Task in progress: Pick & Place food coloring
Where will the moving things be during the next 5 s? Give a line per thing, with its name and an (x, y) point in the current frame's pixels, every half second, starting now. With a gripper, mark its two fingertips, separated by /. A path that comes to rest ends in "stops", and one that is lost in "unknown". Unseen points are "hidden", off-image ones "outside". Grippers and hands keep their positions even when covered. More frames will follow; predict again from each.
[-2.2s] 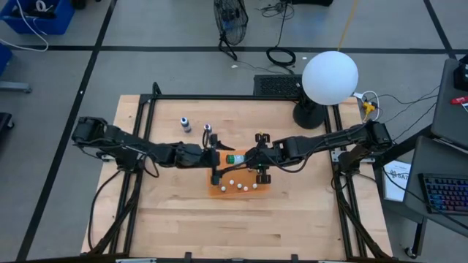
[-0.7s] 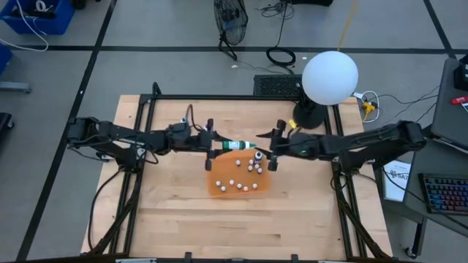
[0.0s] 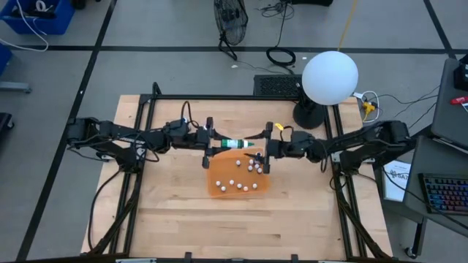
green food coloring bottle: (235, 144) (235, 145) (235, 143) (247, 145) hidden hidden hidden hidden hidden (246, 159) (246, 159)
robot's left gripper: (233, 141)/(232, 148) (233, 141)/(232, 148) (233, 140)/(232, 147) (222, 125)/(222, 146) (222, 131)/(222, 147) (221, 131)/(221, 148) (221, 132)/(221, 148) (221, 131)/(221, 149) (221, 131)/(221, 149) (217, 126)/(221, 142) (188, 107)/(199, 116)
robot's right gripper: (244, 149)/(245, 136) (238, 149)/(240, 136) (240, 144)/(240, 138) (251, 148)/(250, 141) (249, 154)/(247, 148) (249, 156)/(246, 151) (249, 158)/(247, 153) (251, 159)/(249, 153) (247, 158)/(243, 146) (252, 152)/(254, 137) (287, 134)/(293, 121)

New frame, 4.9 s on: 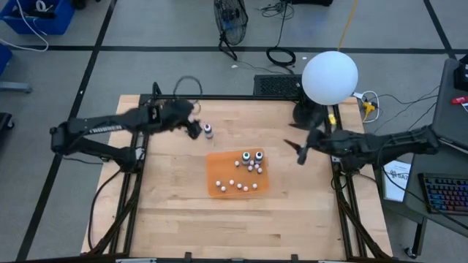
blue food coloring bottle: (186, 125) hidden (186, 125) (186, 125) (186, 122) (186, 122) (186, 123) hidden (211, 152) hidden hidden
robot's left gripper: (193, 111)/(202, 121) (179, 112)/(189, 117) (182, 121)/(192, 127) (182, 121)/(192, 127) (180, 112)/(190, 117) (182, 117)/(191, 123) (183, 119)/(188, 122) (189, 133)/(193, 137) (214, 152)/(216, 159) (214, 159)/(216, 165) (214, 155)/(219, 167)
robot's right gripper: (283, 137)/(288, 124) (298, 137)/(303, 125) (298, 140)/(303, 128) stops

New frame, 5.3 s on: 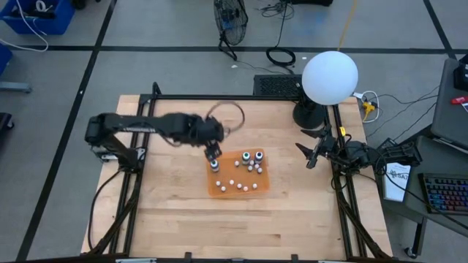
purple food coloring bottle: hidden hidden (208, 131) (208, 131) hidden hidden hidden hidden (228, 168) stops
robot's left gripper: (208, 132)/(216, 145) (201, 115)/(210, 124) (204, 124)/(211, 134) (204, 128)/(207, 133) (204, 123)/(208, 129) (224, 147)/(226, 155) (227, 160)/(229, 166) (227, 164)/(228, 170) (233, 156)/(236, 172) (212, 137)/(214, 156) (189, 135)/(192, 151)

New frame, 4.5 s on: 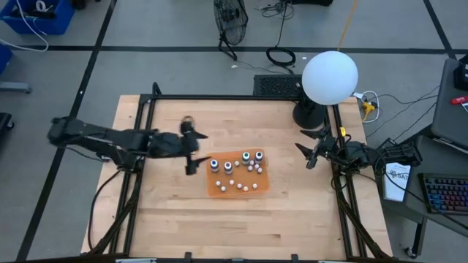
robot's left gripper: (212, 137)/(214, 156) (189, 135)/(192, 151) (183, 137)/(185, 154) stops

